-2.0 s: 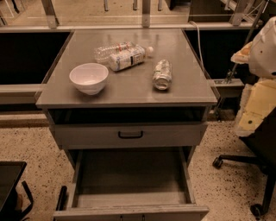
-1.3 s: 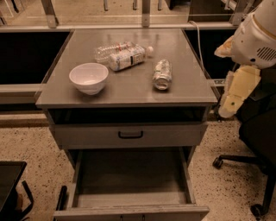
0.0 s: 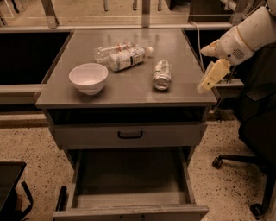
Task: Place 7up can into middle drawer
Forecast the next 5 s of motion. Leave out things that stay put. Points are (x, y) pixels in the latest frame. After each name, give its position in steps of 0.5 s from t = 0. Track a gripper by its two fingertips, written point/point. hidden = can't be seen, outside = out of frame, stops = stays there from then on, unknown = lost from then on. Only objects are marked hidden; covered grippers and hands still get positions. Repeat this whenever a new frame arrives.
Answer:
silver 7up can: (162, 75) (162, 75) (162, 75) (161, 75) (159, 74) (157, 73) (156, 73) (156, 73) (156, 73) (157, 74) (158, 75)
robot gripper: (200, 91)/(201, 51) (192, 93)/(192, 56) (183, 95)/(182, 60) (175, 96)/(174, 62) (166, 92)/(166, 58) (158, 89)/(159, 55) (155, 87)/(156, 55) (154, 86)/(155, 56) (153, 85)/(154, 57) (154, 87)/(157, 58) (155, 88)/(159, 59)

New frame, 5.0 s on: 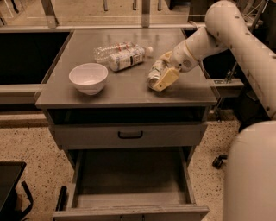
silver 7up can: (158, 75) (162, 69) (172, 68) (183, 73) (188, 85) (191, 105) (189, 125) (187, 139) (184, 146) (180, 152) (175, 166)
robot gripper: (155, 88)/(159, 59) (159, 85)/(165, 52) (171, 91)/(177, 44) (182, 101)/(187, 44) (186, 113)/(192, 58) (187, 130)/(196, 80) (184, 148)/(196, 103) (182, 161)/(195, 120) (179, 167)/(192, 128) (175, 172)/(187, 134) (170, 183)/(181, 148)

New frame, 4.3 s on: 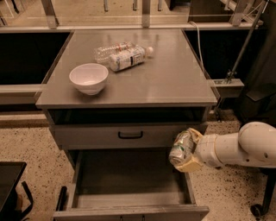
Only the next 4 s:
silver 7up can: (182, 148) (177, 161) (171, 174) (169, 176) (169, 178) (167, 180) (166, 181) (165, 182) (164, 184)
robot gripper: (177, 168)/(189, 129) (172, 180)/(183, 144) (166, 191)/(177, 158) (165, 192)/(175, 159) (165, 194)/(175, 163) (162, 196)/(173, 166) (161, 196)/(172, 167) (161, 197)/(171, 168) (160, 199)/(170, 169)

